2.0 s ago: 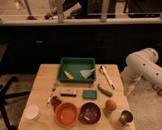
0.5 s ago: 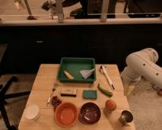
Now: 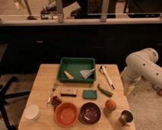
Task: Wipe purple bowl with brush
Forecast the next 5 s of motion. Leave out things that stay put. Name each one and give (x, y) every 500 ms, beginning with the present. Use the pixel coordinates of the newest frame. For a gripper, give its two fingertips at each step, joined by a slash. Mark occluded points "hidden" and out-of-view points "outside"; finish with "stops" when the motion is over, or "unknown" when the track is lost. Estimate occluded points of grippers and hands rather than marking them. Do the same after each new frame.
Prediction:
robot's right gripper: (126, 95)/(121, 76) (124, 93)/(122, 76) (121, 91)/(124, 76) (118, 90)/(123, 75) (118, 90)/(123, 75) (115, 89)/(121, 76) (113, 86)/(121, 75) (112, 86)/(120, 75) (109, 86)/(117, 76) (108, 87)/(115, 77) (107, 87)/(114, 78)

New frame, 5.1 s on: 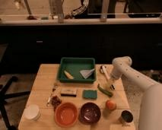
white dish brush: (107, 76) (107, 76) (107, 75) (107, 73) (109, 71) (111, 67) (111, 69) (111, 73) (111, 77) (110, 81) (108, 86)
robot's right gripper: (108, 87)/(114, 78) (110, 84)/(112, 81) (112, 82)/(113, 81) (113, 78)/(113, 78) (115, 75)/(115, 74) (117, 71)/(117, 71) (120, 72)/(120, 71) (121, 76)/(121, 75) (122, 80)/(122, 79) (122, 80)/(122, 79) (122, 85)/(122, 84)

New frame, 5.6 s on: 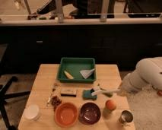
white dish brush: (106, 92) (104, 95) (104, 96) (100, 107) (98, 112) (96, 114) (95, 112) (97, 111) (99, 110) (98, 112) (97, 114)
robot's right gripper: (119, 93)/(119, 92) (118, 96)/(118, 95) (118, 97)/(118, 96) (115, 106)/(115, 104) (113, 110)/(113, 109) (110, 112)/(109, 111) (109, 110)/(108, 109) (110, 110)/(109, 109) (112, 109)/(112, 108) (108, 108)/(108, 107) (111, 112)/(111, 111)

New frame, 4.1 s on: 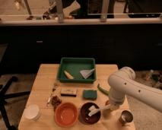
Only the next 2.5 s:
white dish brush: (99, 110) (98, 112) (98, 113) (99, 109) stops
robot's right gripper: (112, 108)/(112, 107) (107, 109)/(107, 108) (113, 112)/(112, 111) (109, 106)/(109, 105) (106, 110)/(106, 109) (113, 110)/(112, 109)

